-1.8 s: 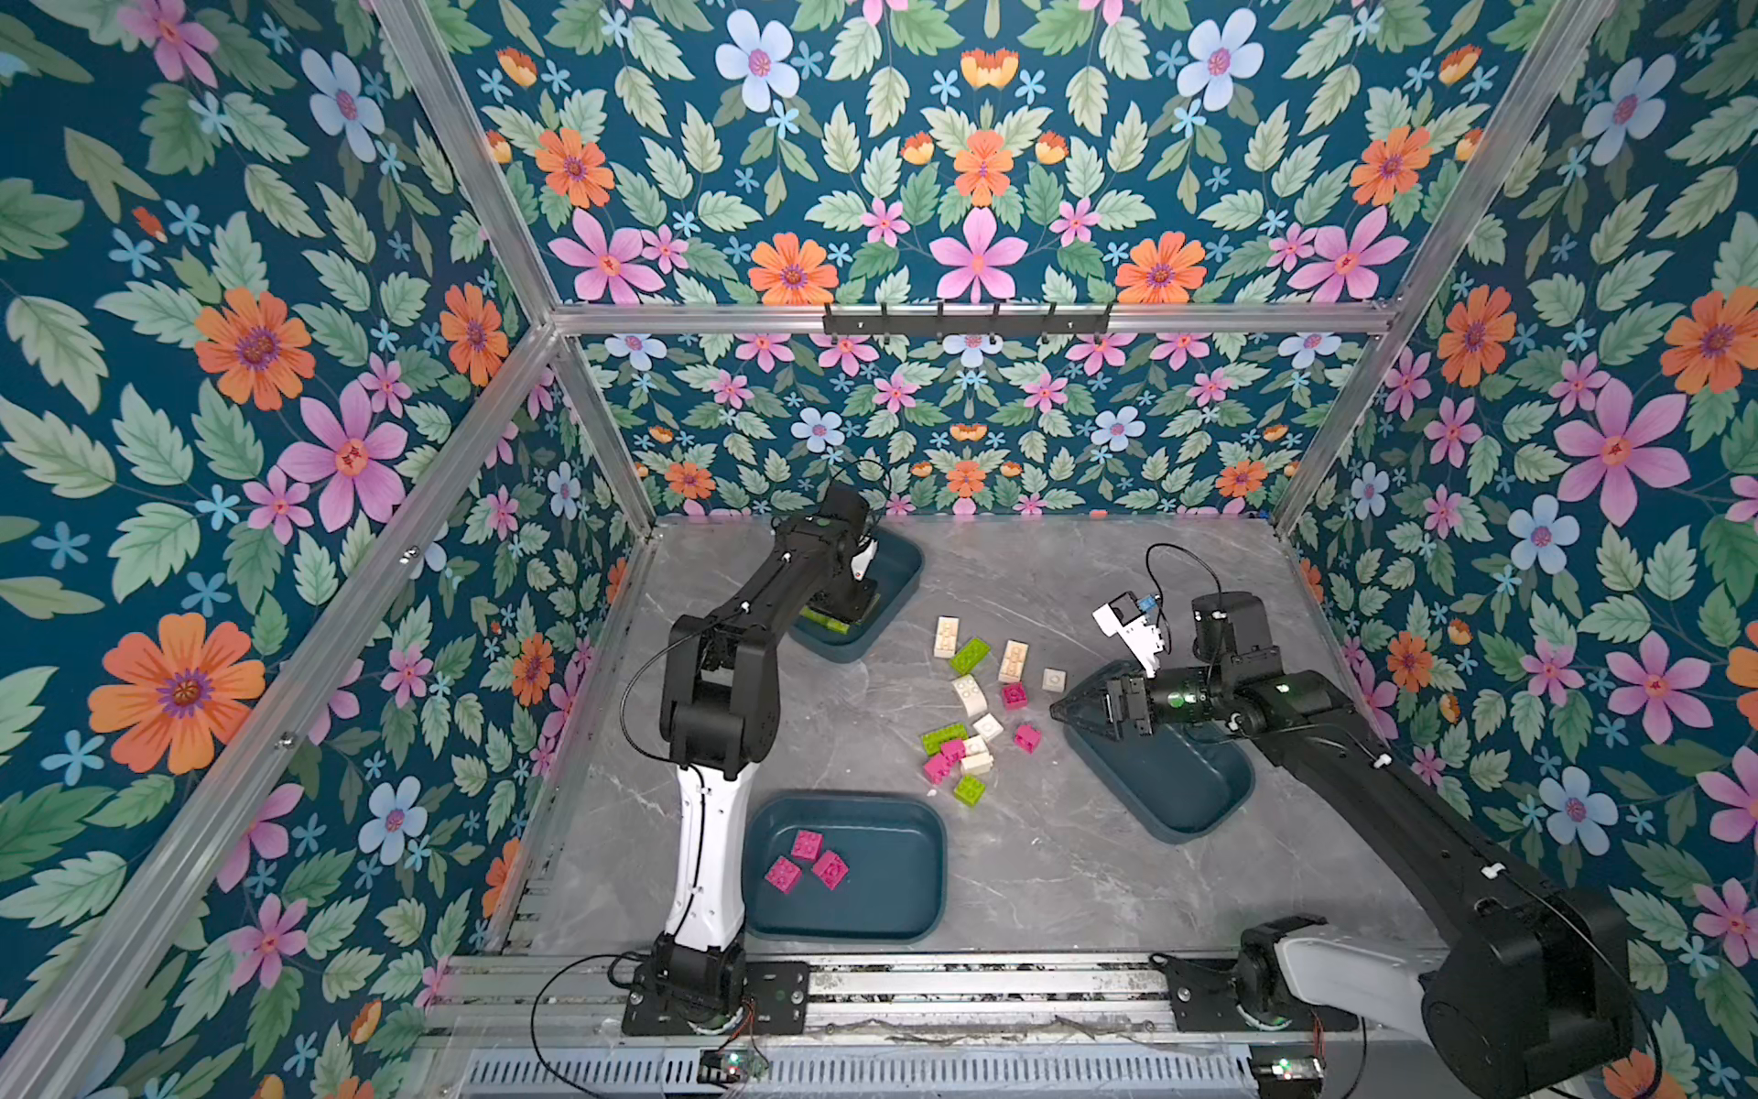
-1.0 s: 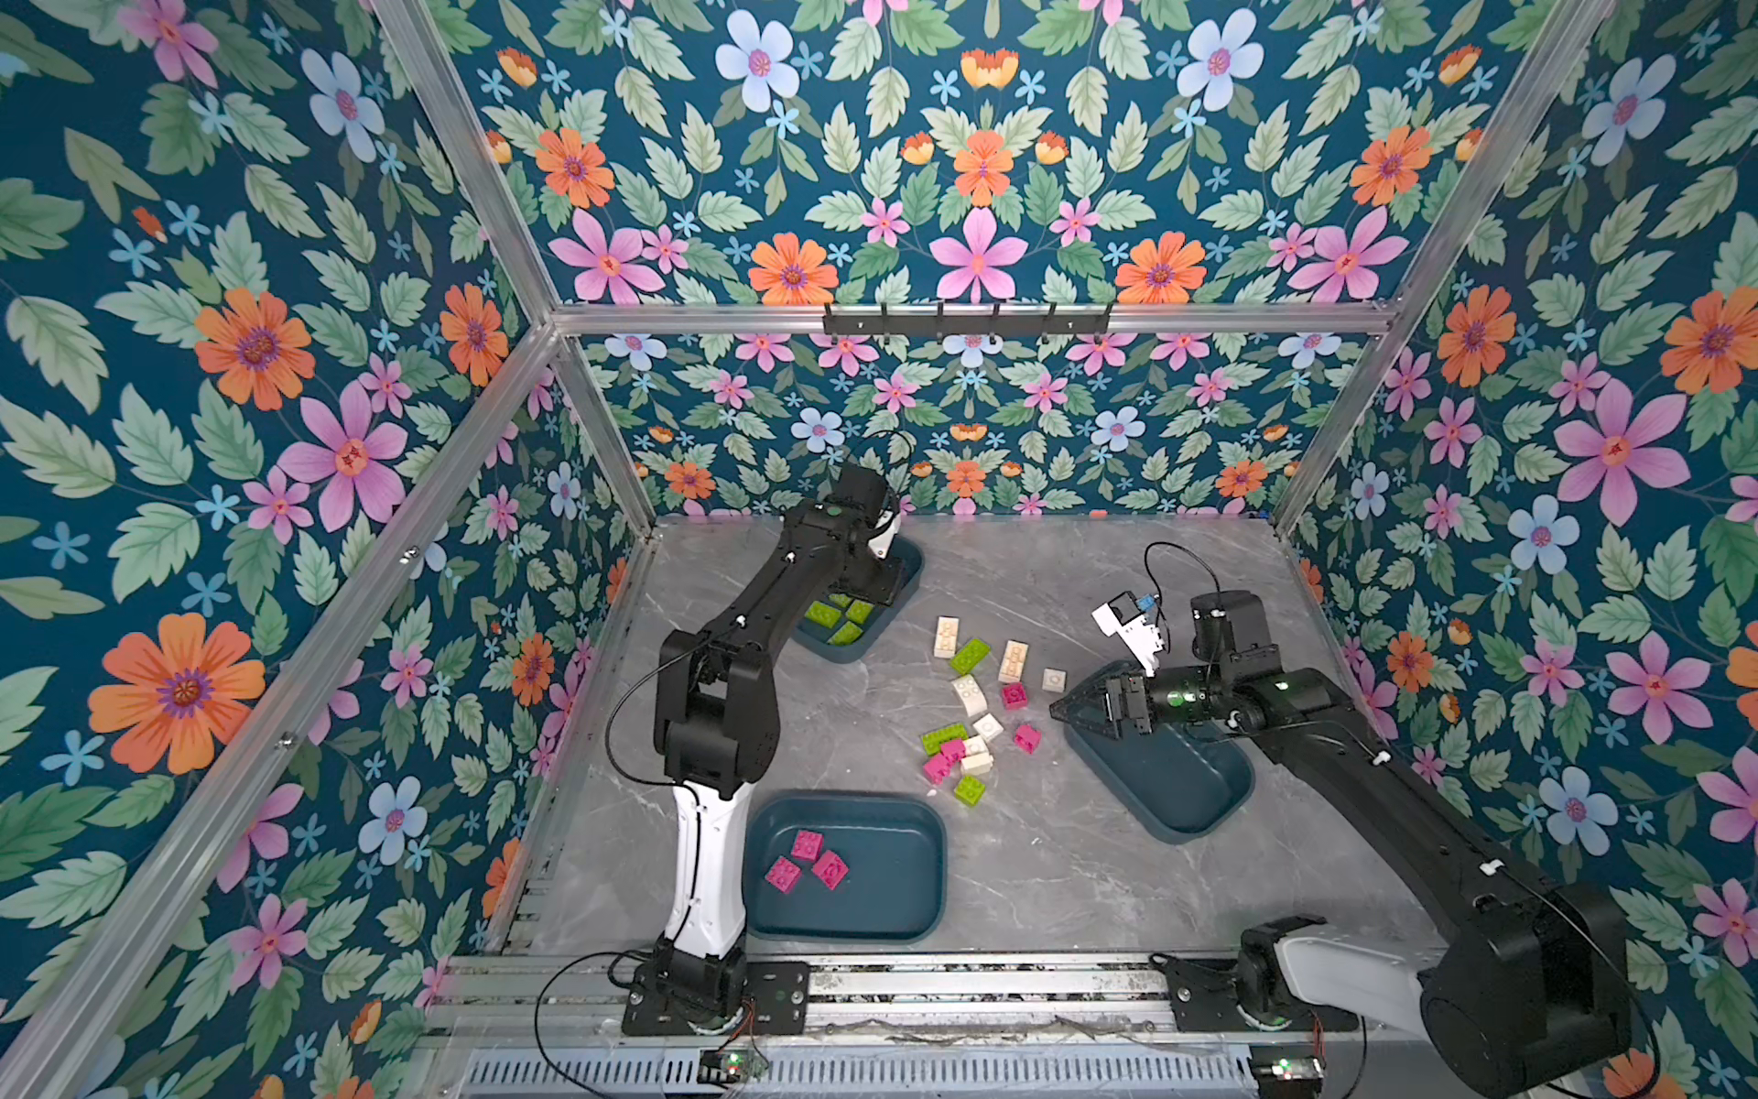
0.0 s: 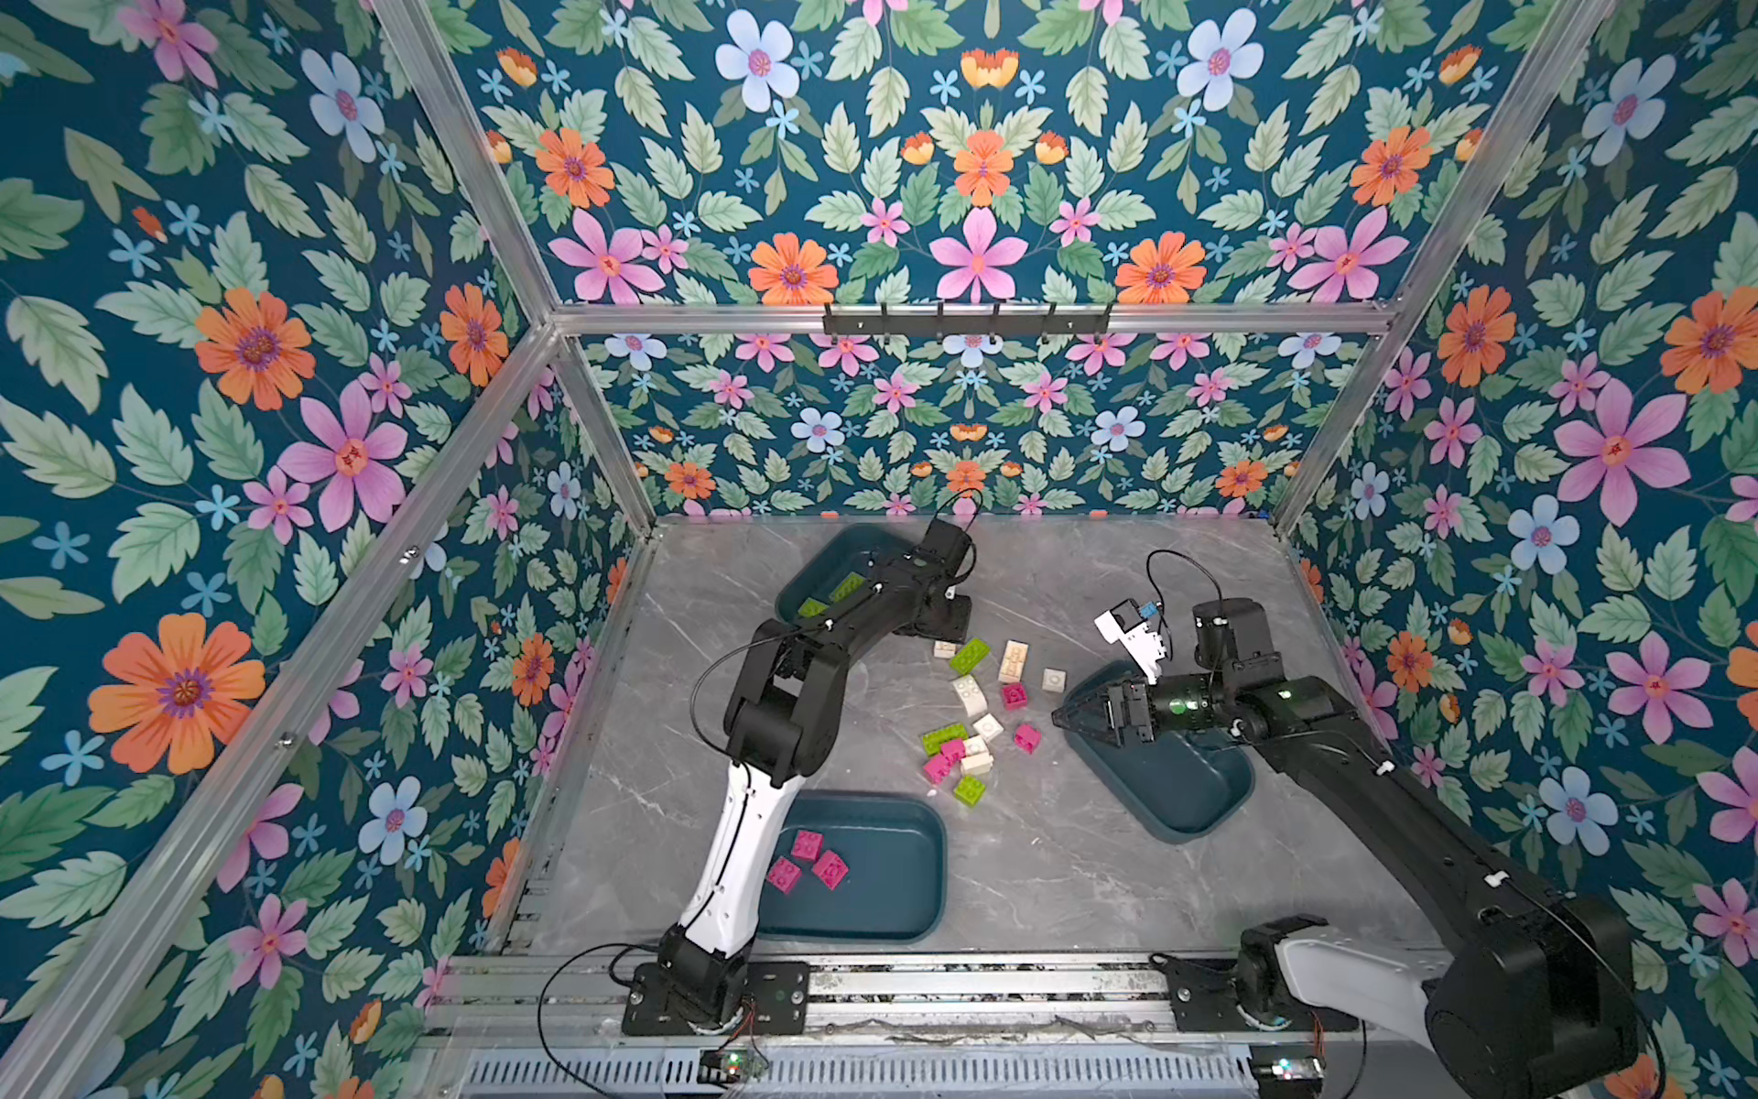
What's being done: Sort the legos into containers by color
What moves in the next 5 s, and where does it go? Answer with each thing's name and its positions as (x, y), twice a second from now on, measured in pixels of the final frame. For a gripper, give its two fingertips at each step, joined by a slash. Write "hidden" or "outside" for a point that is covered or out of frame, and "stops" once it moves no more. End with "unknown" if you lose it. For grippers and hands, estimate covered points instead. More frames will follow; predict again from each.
long cream lego brick: (945, 637) (941, 637) hidden hidden (1104, 717) stops
robot's left gripper: (925, 625)/(956, 630) (934, 633)/(954, 636) (968, 618)/(985, 620) (1071, 665)/(1088, 667) (1082, 675)/(1115, 679) (981, 636)/(1019, 646) (950, 637)/(986, 654) (953, 648)/(977, 661) (948, 628)/(964, 636) (867, 562)/(885, 566) (852, 563)/(883, 570)
robot's right gripper: (1053, 716)/(1075, 703) (1053, 718)/(1075, 706) (1074, 698)/(1099, 688) (1106, 695)/(1135, 688) (1109, 708)/(1141, 701) (1105, 706)/(1133, 701) (1090, 707)/(1116, 703) stops

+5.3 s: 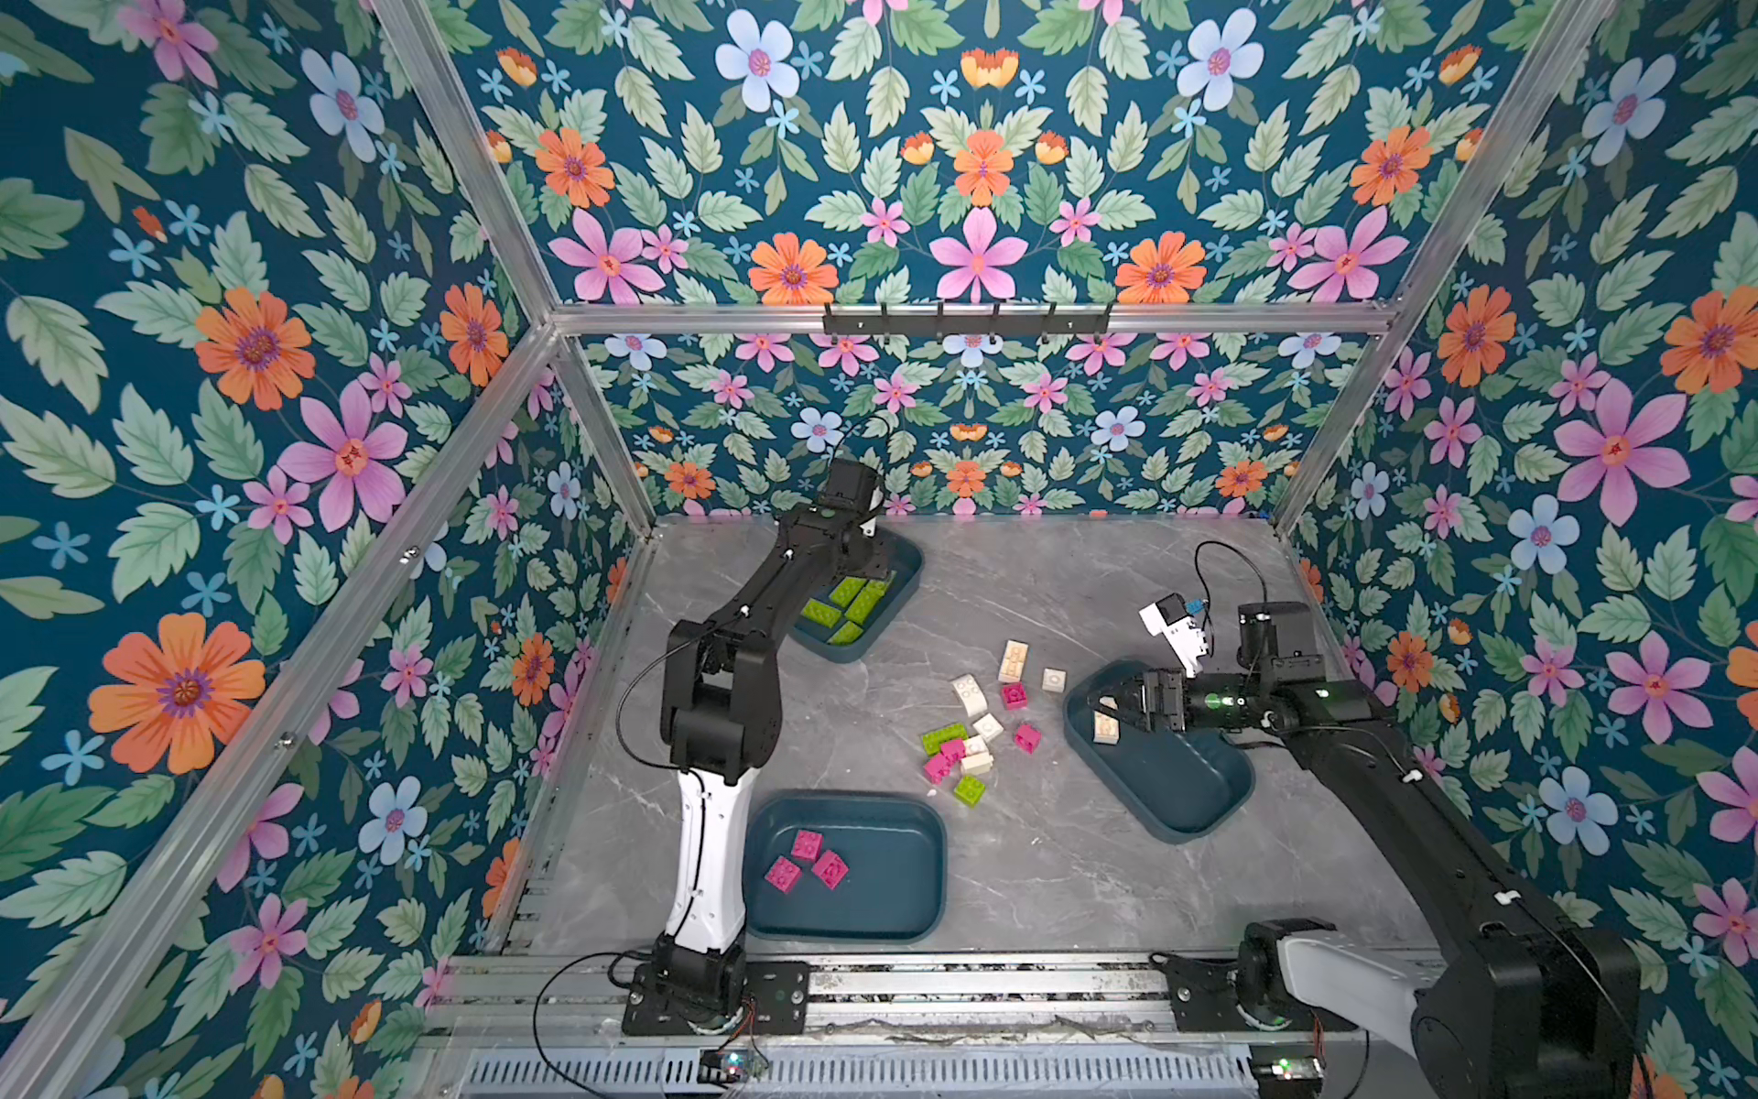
long white lego brick: (970, 695) (970, 695) (970, 695) (969, 695) (972, 686) (1005, 683) (1042, 702) (1078, 722) stops
robot's left gripper: (850, 558)/(887, 563) (917, 633)/(959, 636) (948, 673)/(987, 665) (944, 694)/(979, 685) (954, 685)/(974, 681) (1041, 650)/(1062, 649) (1089, 690)/(1112, 692) (1050, 665)/(1093, 669) (930, 648)/(988, 650) (874, 638)/(931, 635) (844, 639)/(903, 633)
robot's right gripper: (1087, 699)/(1112, 697) (1086, 703)/(1110, 701) (1086, 710)/(1110, 707) (1086, 713)/(1111, 710) (1088, 712)/(1113, 708) (1101, 711)/(1130, 706) (1106, 719)/(1137, 714) (1105, 723)/(1135, 719) (1045, 736)/(1080, 729) (997, 731)/(1027, 701) (973, 740)/(981, 699)

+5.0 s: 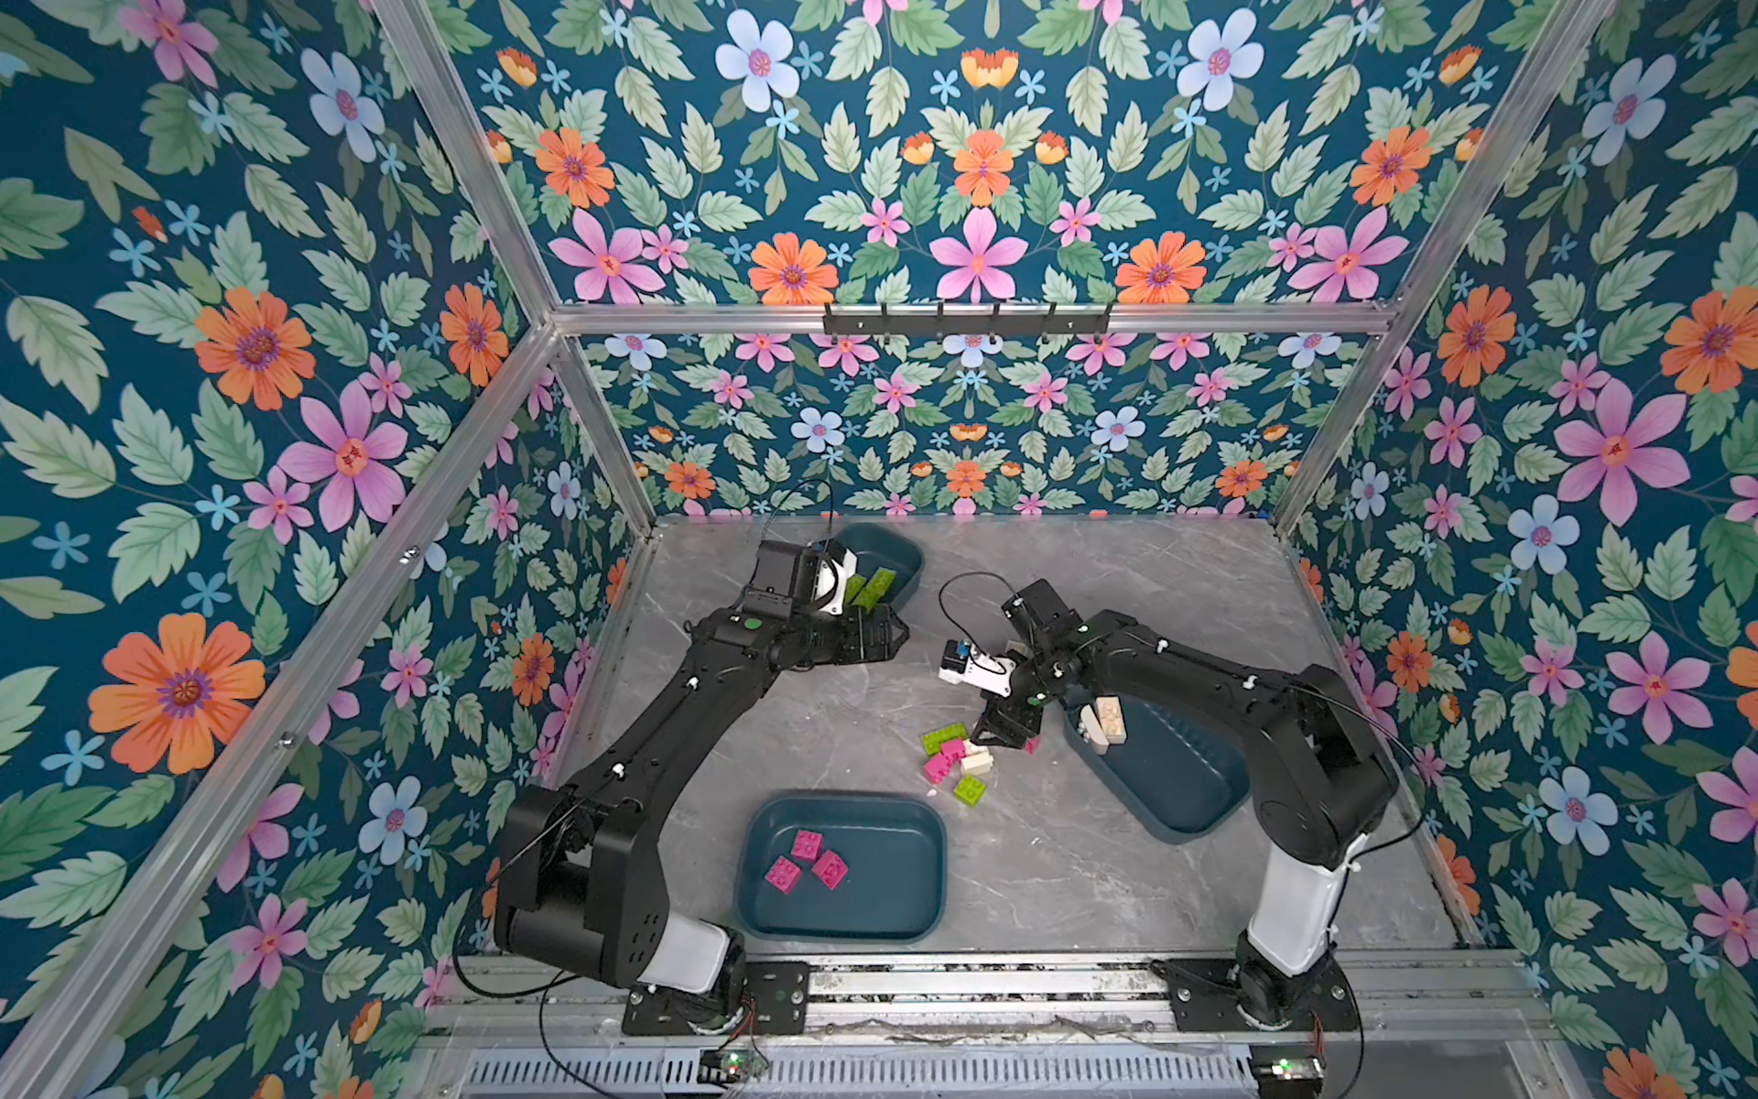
green lego brick: (942, 736) (942, 736) (942, 736) (938, 732) (931, 702) (912, 639) (883, 588) stops
robot's left gripper: (847, 638)/(905, 632) (827, 656)/(886, 648) (825, 662)/(884, 655) (824, 665)/(883, 658) (823, 664)/(883, 658) (789, 654)/(851, 645) (788, 665)/(850, 654) stops
robot's right gripper: (974, 741)/(984, 699) (963, 739)/(964, 704) (955, 750)/(954, 715) (945, 744)/(944, 717) (936, 732)/(936, 718) (912, 645)/(918, 633) (872, 587)/(881, 578) (857, 585)/(880, 566) (912, 655)/(928, 626) (956, 767)/(955, 730) (951, 774)/(948, 740)

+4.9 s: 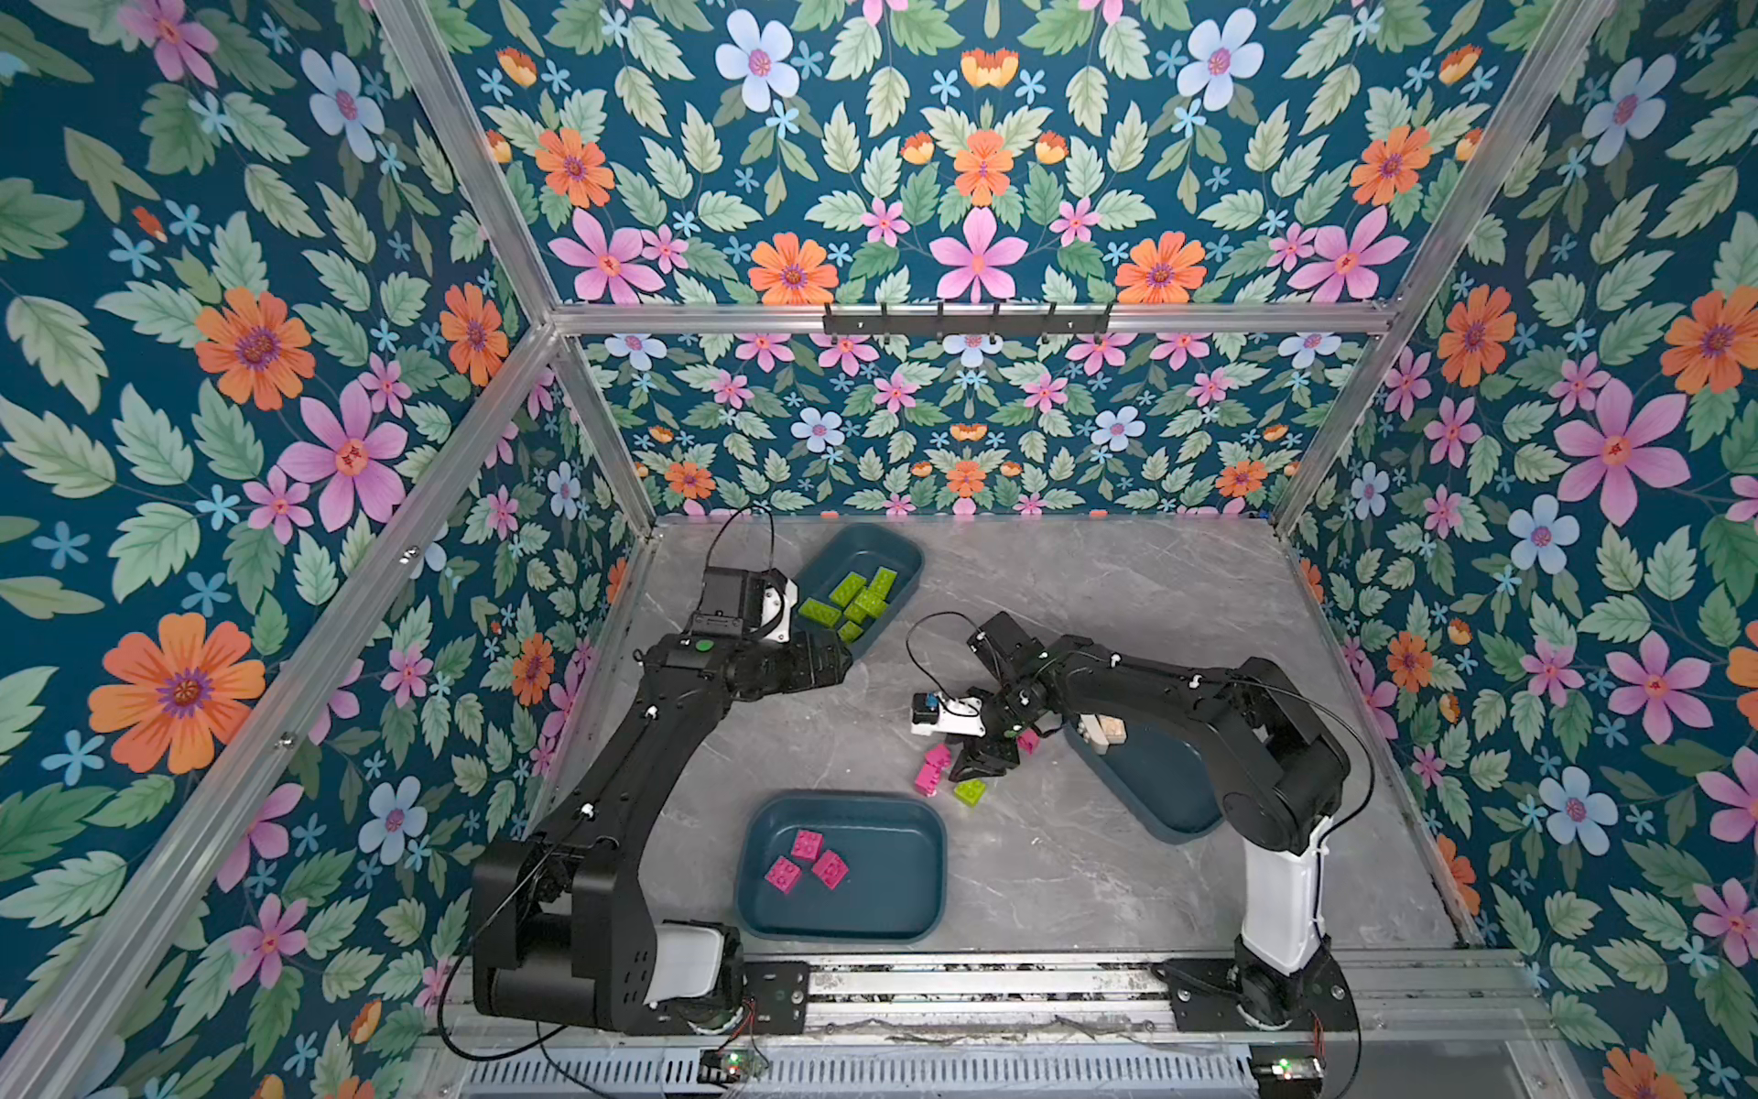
pink lego brick: (937, 756) (937, 756) (931, 756) (928, 745) (852, 827) stops
robot's right gripper: (953, 778)/(950, 744) (945, 773)/(940, 740) (941, 768)/(938, 753) (934, 763)/(931, 747) (862, 840)/(857, 819) (883, 814)/(880, 771) (983, 802)/(980, 756) (951, 794)/(944, 748) (927, 794)/(918, 750) (921, 783)/(915, 749) (913, 767)/(910, 751)

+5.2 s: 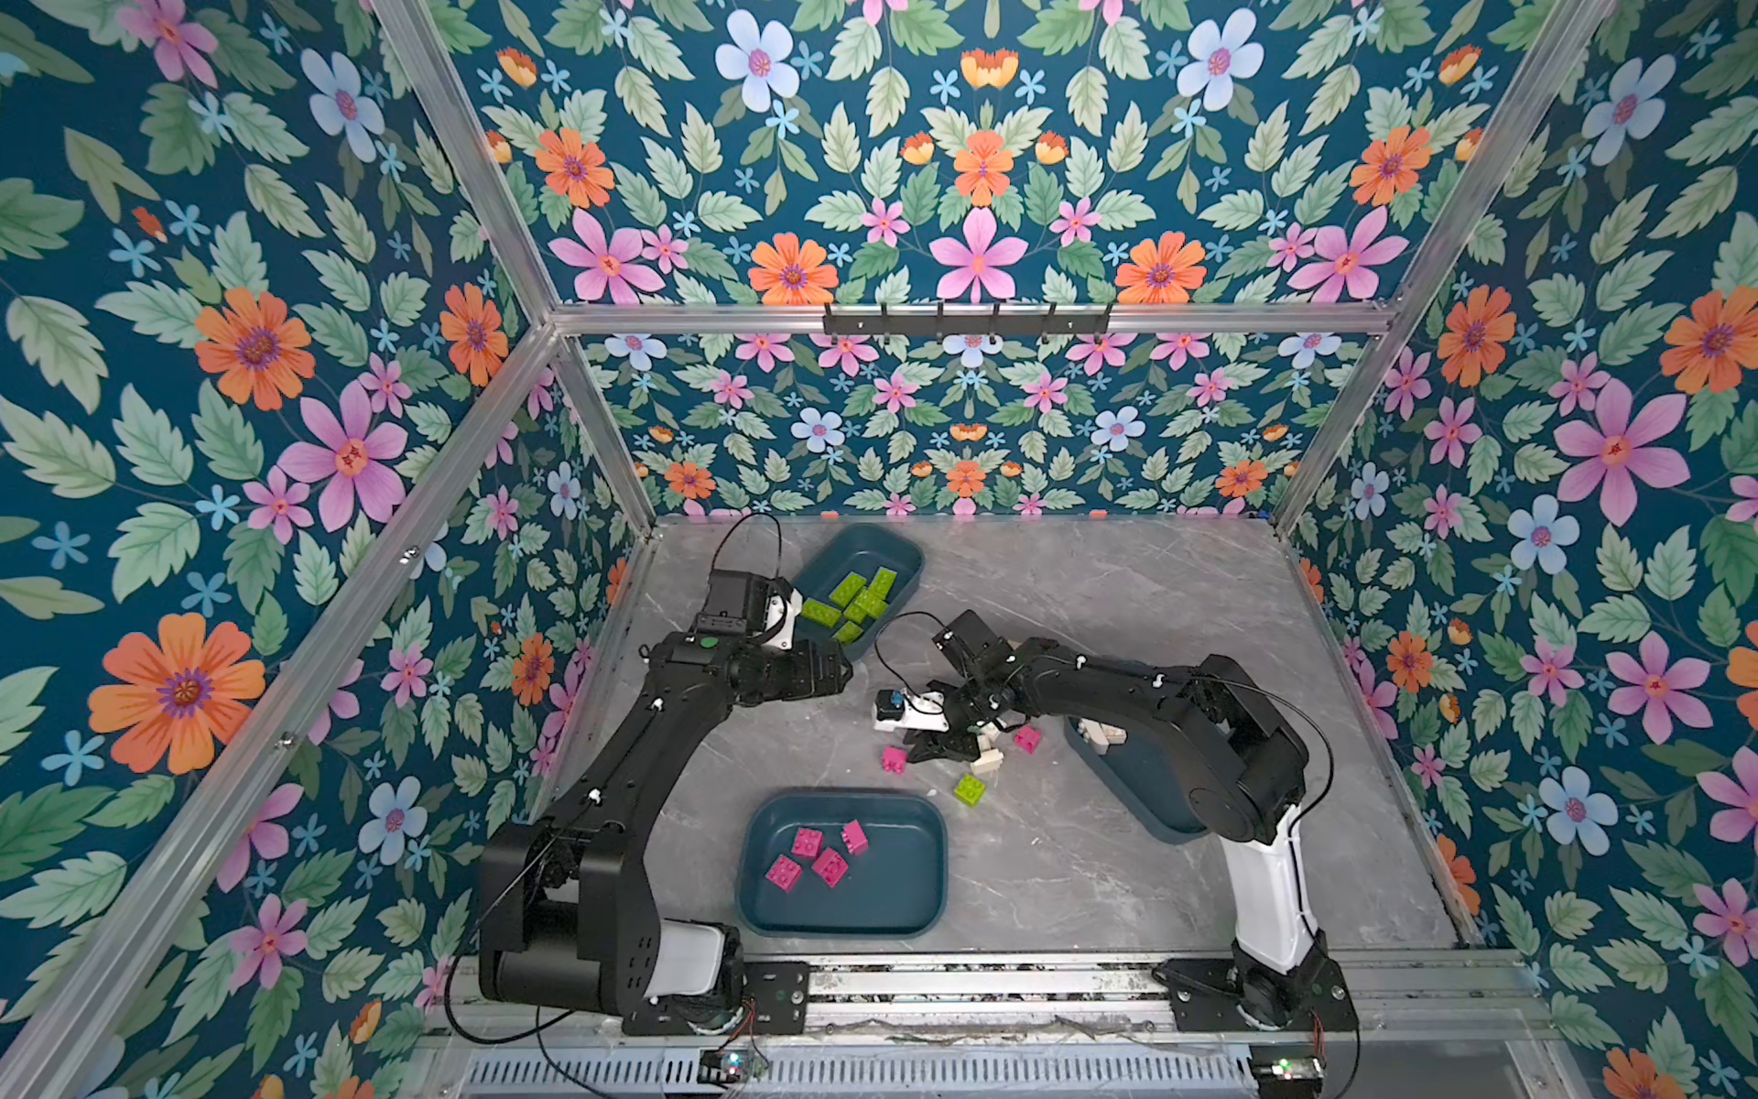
pink lego brick: (893, 758) (893, 758) (893, 758) (891, 753) (886, 767) (880, 884) (879, 913) stops
robot's right gripper: (910, 760)/(908, 743) (907, 771)/(907, 733) (886, 767)/(889, 736) (890, 761)/(891, 750) (884, 781)/(883, 766) (854, 873)/(848, 834) (943, 781)/(947, 735) (1008, 776)/(1013, 734) (998, 780)/(996, 742) (984, 782)/(980, 759) (982, 771)/(980, 759)

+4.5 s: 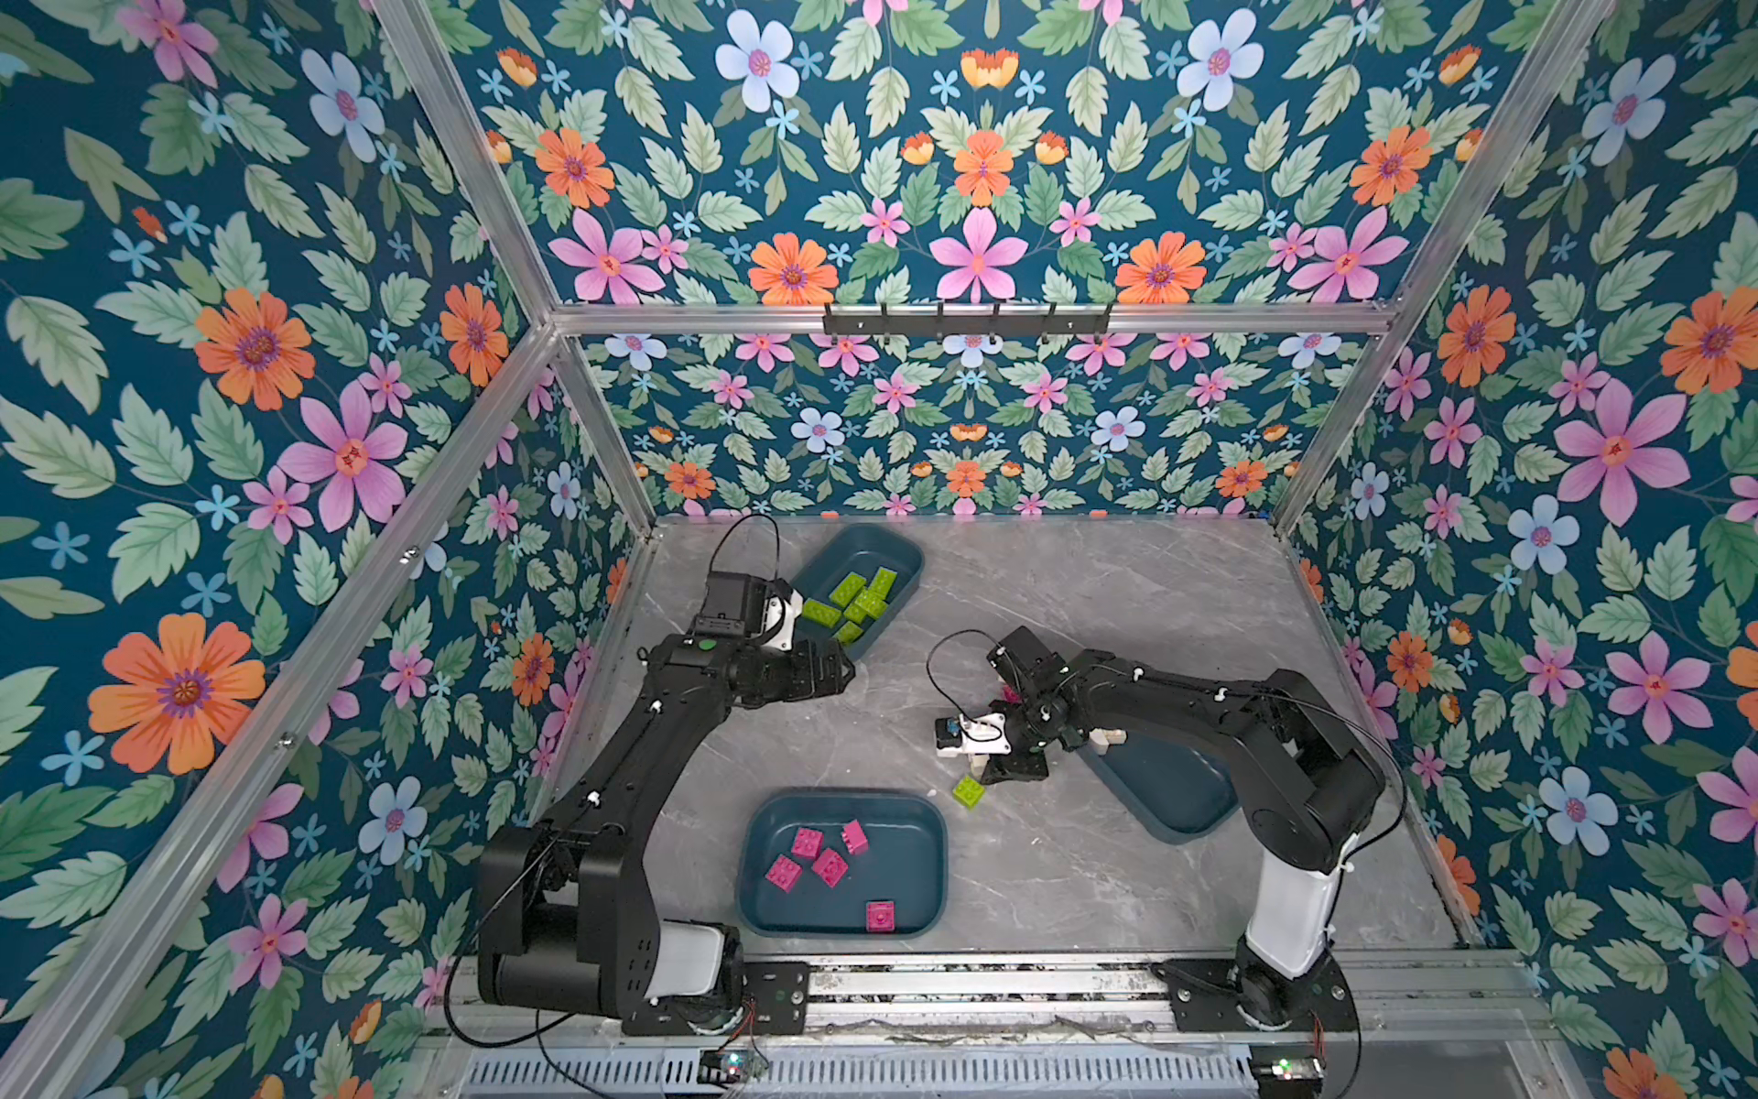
narrow white lego brick: (986, 758) hidden hidden hidden (1151, 723) (1151, 723) hidden hidden hidden hidden (1151, 723)
robot's left gripper: (791, 683)/(851, 672) (793, 683)/(853, 673) (808, 675)/(865, 663) (844, 668)/(897, 656) (844, 668)/(898, 655) (836, 672)/(892, 660) (828, 679)/(885, 668) (823, 687)/(880, 677) (821, 687)/(878, 677) (824, 682)/(881, 672) (837, 677)/(890, 663)
robot's right gripper: (984, 782)/(980, 759) (982, 771)/(980, 759) (1027, 739)/(1028, 727) (1120, 705)/(1126, 694) (1118, 694)/(1140, 669) (992, 713)/(1027, 696) (954, 735)/(999, 731) (960, 748)/(997, 750) (966, 747)/(989, 748) (983, 712)/(1003, 714) (1108, 699)/(1129, 703)

